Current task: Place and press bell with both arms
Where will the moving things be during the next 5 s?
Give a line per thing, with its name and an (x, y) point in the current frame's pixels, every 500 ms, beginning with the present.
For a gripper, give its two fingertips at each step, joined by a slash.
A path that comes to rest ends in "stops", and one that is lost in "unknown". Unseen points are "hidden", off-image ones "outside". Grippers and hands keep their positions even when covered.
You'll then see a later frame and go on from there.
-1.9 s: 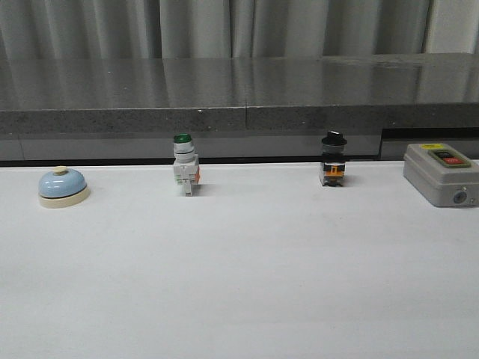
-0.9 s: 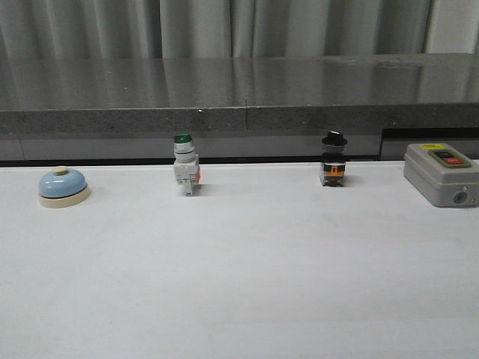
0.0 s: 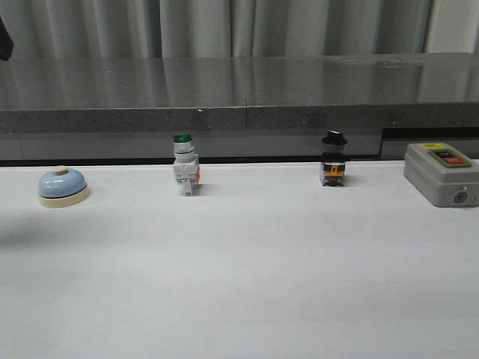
blue bell with cream base: (64, 187) (64, 187) (64, 187) (65, 160) (90, 128) (161, 127) (219, 189) (224, 215) (225, 238) stops
robot's left gripper: outside (29, 137)/(76, 130) (41, 187)/(86, 180) (47, 191)/(81, 187) (67, 105)/(101, 101) (164, 114)/(199, 114) (210, 194)/(247, 200) (210, 207)/(248, 215) (217, 197)/(243, 202) (185, 105)/(185, 105) outside

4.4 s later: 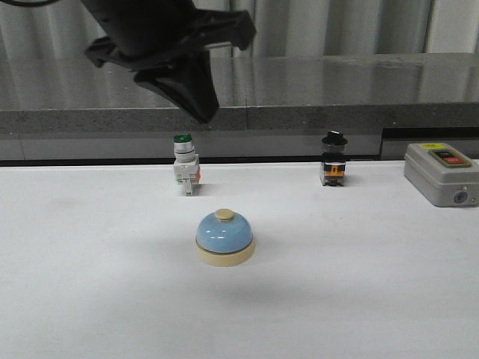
robot's left gripper: (210, 119)/(210, 119) (43, 55)/(43, 55) outside stops
robot's right gripper: outside outside outside outside outside outside outside outside outside outside (433, 35)/(433, 35)

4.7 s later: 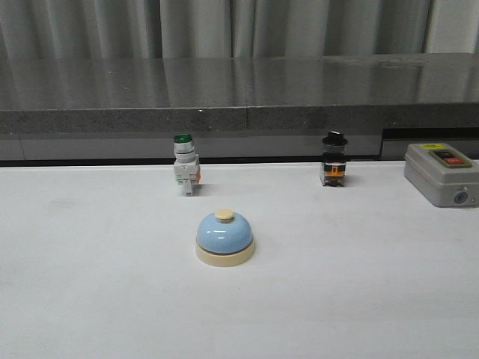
robot's right gripper: outside (341, 87)/(341, 87) (233, 182)/(233, 182) (224, 218)/(224, 218) (221, 176)/(221, 176) (342, 87)/(342, 87) outside outside outside stops

